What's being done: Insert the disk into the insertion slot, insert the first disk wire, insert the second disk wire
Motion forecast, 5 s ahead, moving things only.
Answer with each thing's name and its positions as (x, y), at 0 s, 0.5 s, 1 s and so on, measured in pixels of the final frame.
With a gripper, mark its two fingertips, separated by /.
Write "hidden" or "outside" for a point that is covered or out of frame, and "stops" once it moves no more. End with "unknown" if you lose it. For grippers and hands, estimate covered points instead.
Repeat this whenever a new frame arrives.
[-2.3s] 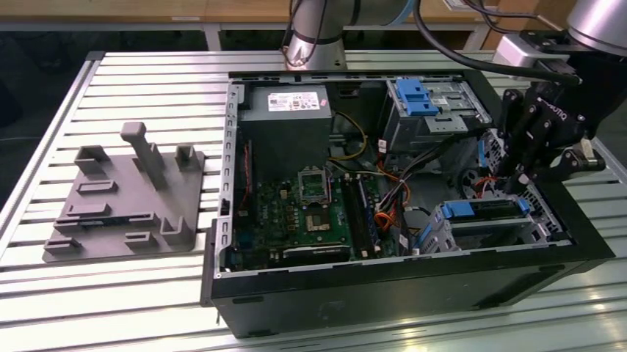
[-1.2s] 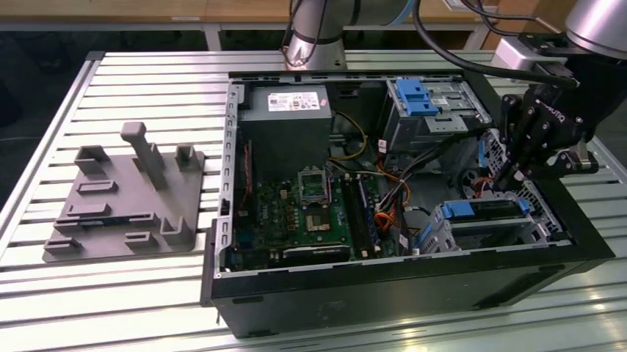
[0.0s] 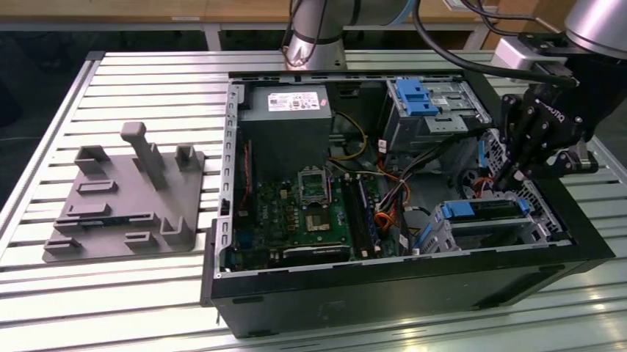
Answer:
gripper: (502, 185)/(505, 189) (505, 186)/(508, 190) (506, 187)/(509, 191) (506, 189)/(509, 193) stops

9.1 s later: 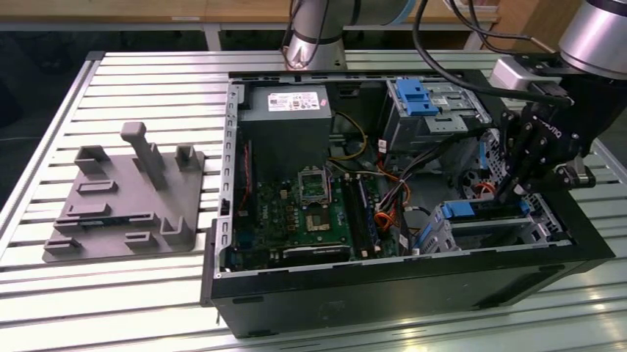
gripper: (503, 199)/(506, 203) (502, 200)/(505, 204) (501, 202)/(504, 206) (500, 200)/(505, 207) (507, 187)/(516, 199) (516, 176)/(526, 188) stops

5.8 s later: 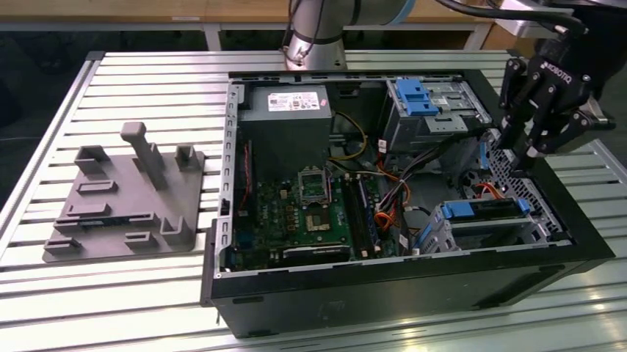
gripper: (502, 150)/(517, 168) (497, 142)/(511, 158) (498, 144)/(514, 159) (491, 144)/(507, 158) (482, 147)/(497, 159) (481, 152)/(498, 164) (477, 156)/(493, 168) (480, 160)/(496, 171) (480, 164)/(496, 175) stops

